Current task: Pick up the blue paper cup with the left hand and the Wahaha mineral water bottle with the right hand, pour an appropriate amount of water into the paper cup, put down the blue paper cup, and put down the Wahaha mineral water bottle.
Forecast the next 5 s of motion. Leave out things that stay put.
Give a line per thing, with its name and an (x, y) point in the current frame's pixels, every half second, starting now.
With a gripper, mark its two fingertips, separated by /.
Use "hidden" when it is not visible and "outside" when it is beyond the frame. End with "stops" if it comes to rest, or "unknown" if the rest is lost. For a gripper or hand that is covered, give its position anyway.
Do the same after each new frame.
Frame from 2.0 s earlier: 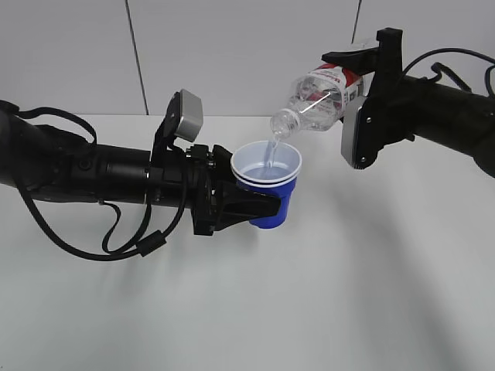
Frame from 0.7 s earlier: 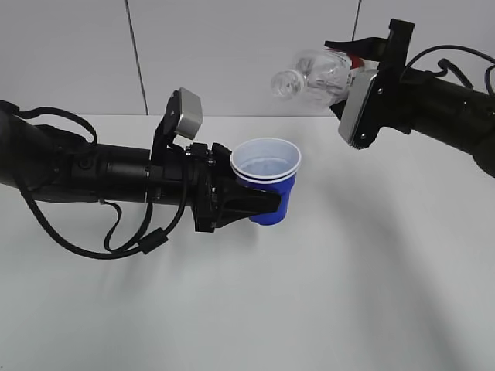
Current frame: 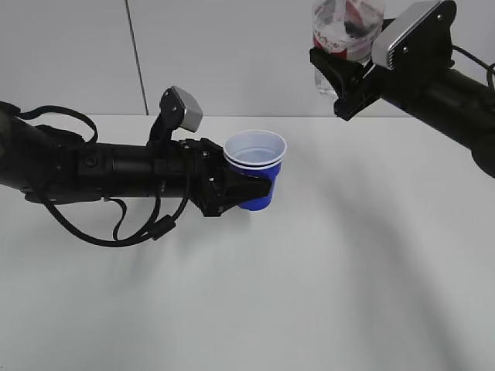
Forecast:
blue paper cup: (255, 169) (225, 152) (206, 144) (190, 143) (172, 134) (149, 130) (129, 145) (123, 163) (118, 172) (116, 178) (116, 179)
clear water bottle with red label: (346, 37) (347, 49) (347, 52) (347, 53) (347, 53) (347, 53) (347, 59) (347, 67) stops
robot's left gripper: (256, 168)/(270, 186) (227, 151)/(243, 165) (210, 140)/(224, 153) (193, 140)/(207, 155) (176, 131)/(193, 145) (144, 131)/(166, 140) (127, 147)/(151, 156) (122, 159)/(146, 168) (112, 169)/(137, 176) (114, 182)/(138, 188) (115, 183)/(139, 189)
robot's right gripper: (316, 52)/(345, 23) (317, 58)/(345, 32) (318, 63)/(346, 38) (318, 63)/(346, 38) (318, 63)/(346, 38) (318, 64)/(346, 38) (318, 70)/(346, 44) (318, 79)/(345, 54) stops

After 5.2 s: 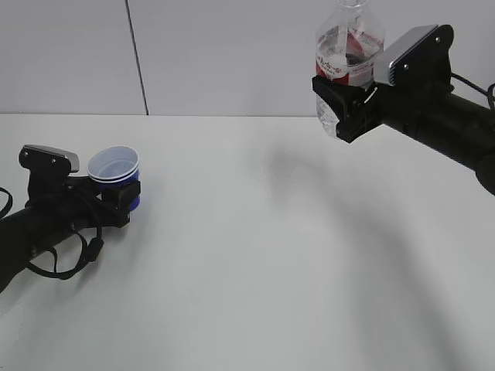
robot's left gripper: (114, 183)/(138, 188) (114, 184)/(143, 192) (119, 186)/(147, 195) (118, 186)/(149, 196) (110, 200)/(142, 209) (86, 207)/(120, 216) (45, 194)/(82, 205) outside/(28, 160) outside outside outside

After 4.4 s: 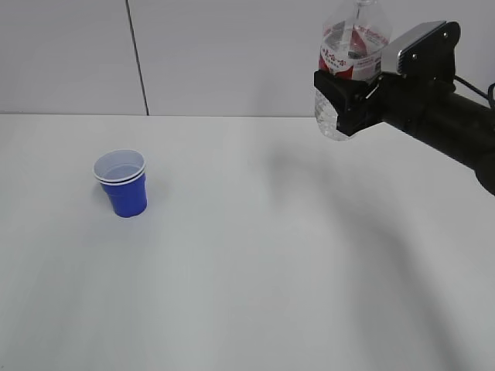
clear water bottle with red label: (350, 68) (355, 71) (360, 74) (365, 76) (368, 108) (360, 134) (356, 134) stops
robot's right gripper: (320, 76)/(348, 55) (322, 73)/(350, 53) (324, 71)/(353, 52) (335, 82)/(364, 68) (342, 114)/(371, 109) (333, 144)/(360, 137) (330, 143)/(356, 135) (324, 144)/(360, 132) (334, 167)/(371, 155) (353, 167)/(395, 151) (405, 129)/(459, 106)

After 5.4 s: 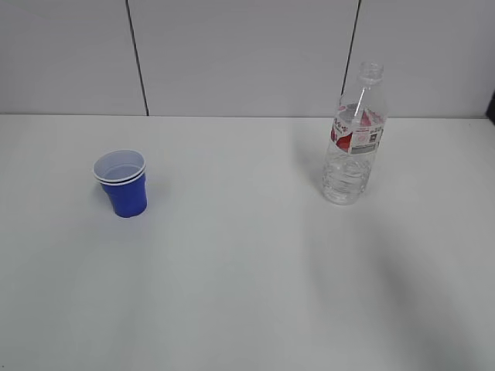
robot's right gripper: (482, 105)/outside outside outside outside outside stops

